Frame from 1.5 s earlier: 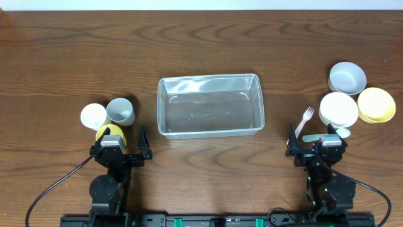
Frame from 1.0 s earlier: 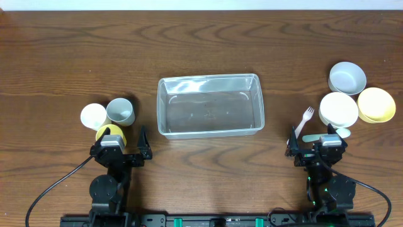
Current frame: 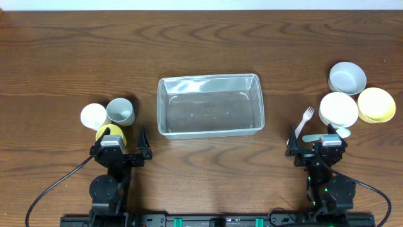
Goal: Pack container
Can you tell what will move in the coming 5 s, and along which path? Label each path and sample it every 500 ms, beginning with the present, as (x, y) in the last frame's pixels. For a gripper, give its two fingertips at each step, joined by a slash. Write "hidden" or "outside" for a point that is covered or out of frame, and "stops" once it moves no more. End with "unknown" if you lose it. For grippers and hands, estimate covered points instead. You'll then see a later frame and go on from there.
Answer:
robot's left gripper: (110, 130)/(142, 127) (110, 130)/(142, 127) (111, 132)/(141, 128) (102, 124)/(136, 113) (113, 112)/(145, 102) (125, 110)/(143, 106) (129, 108)/(138, 106) (126, 109)/(136, 107) (131, 109)/(133, 108) (138, 97)/(139, 97) (188, 89)/(189, 89)
robot's right gripper: (292, 127)/(327, 125) (292, 127)/(327, 125) (292, 126)/(325, 126) (296, 113)/(332, 117) (287, 102)/(320, 106) (284, 109)/(312, 112) (284, 110)/(312, 113) stops

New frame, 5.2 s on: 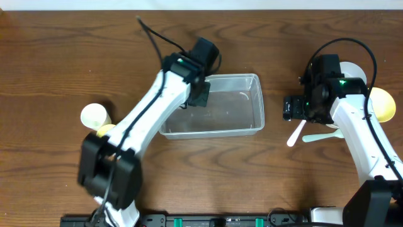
yellow cup: (111, 137) hidden hidden (111, 137) (112, 138) (114, 133) hidden (172, 113) (173, 115) stops
robot's left gripper: (189, 98)/(190, 98) (180, 103)/(184, 103) (147, 84)/(175, 87) (108, 126)/(135, 119) (116, 148)/(135, 140) (126, 140)/(127, 140) (139, 103)/(140, 103) (182, 112)/(182, 112) (184, 122)/(185, 122) (185, 120)/(186, 120) (184, 108)/(185, 108)

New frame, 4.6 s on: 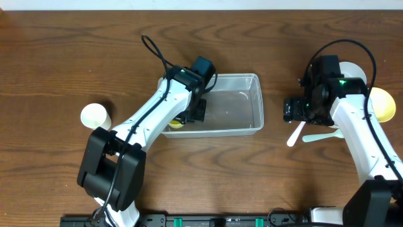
white cup: (96, 117) (96, 117) (96, 117) (96, 117) (96, 117) (95, 119) (96, 116) (115, 94) (140, 97) (166, 101) (173, 107)
robot's left gripper: (187, 118)/(187, 118) (182, 109)/(183, 109) (177, 120)/(185, 121) (162, 97)/(178, 98) (90, 101)/(110, 93) (97, 119)/(114, 112) (105, 117)/(106, 117) (140, 76)/(140, 76) (198, 89)/(199, 89) (183, 98)/(184, 99) (173, 102)/(190, 105)

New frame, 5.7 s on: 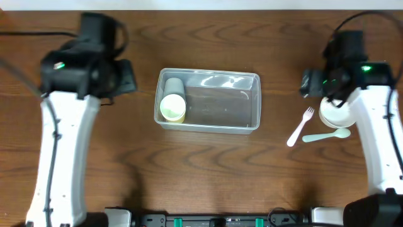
white bowl: (338, 110) (338, 110) (338, 110) (331, 98) (317, 76) hidden (242, 91) (239, 92) stops
robot's left gripper: (102, 86)/(125, 80) (102, 99)/(122, 91) (109, 110)/(128, 102) stops
robot's right gripper: (309, 83)/(341, 88) (321, 97)/(351, 104) (313, 111)/(330, 115) (319, 113)/(321, 113) (313, 93)/(313, 93) (240, 76)/(240, 76) (228, 99)/(228, 99) (228, 96)/(244, 86) (304, 51)/(337, 49) (320, 80)/(346, 85) (322, 88)/(329, 89)

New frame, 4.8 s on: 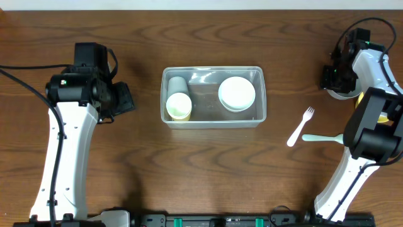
grey bowl: (344, 82) (330, 76) (322, 72) (243, 83) (240, 88) (237, 92) stops
yellow bowl: (376, 105) (376, 105) (376, 105) (376, 105) (376, 105) (376, 105) (376, 105) (375, 108) (367, 110) (312, 73) (265, 79)
robot's right gripper: (320, 87)/(334, 90) (314, 87)/(314, 87) (283, 55)/(283, 55) (228, 87)/(228, 87) (222, 93)/(236, 84) (327, 62)/(353, 68) (358, 95)/(381, 108) (353, 107)/(363, 113) (354, 108)/(354, 108) (297, 63)/(297, 63) (226, 89)/(227, 89)

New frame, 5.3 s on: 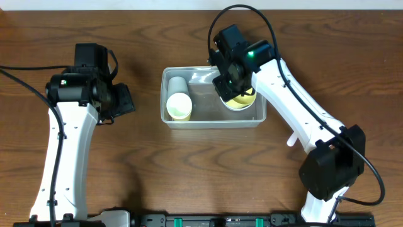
robot's right gripper: (221, 93)/(231, 88) (236, 89)/(247, 84) (220, 97)/(231, 90) (225, 99)/(226, 99) (227, 97)/(227, 97) (224, 98)/(236, 91) (257, 77)/(278, 77) (311, 91)/(331, 103) (305, 109)/(323, 122) (304, 112)/(320, 124) (309, 116)/(315, 121)

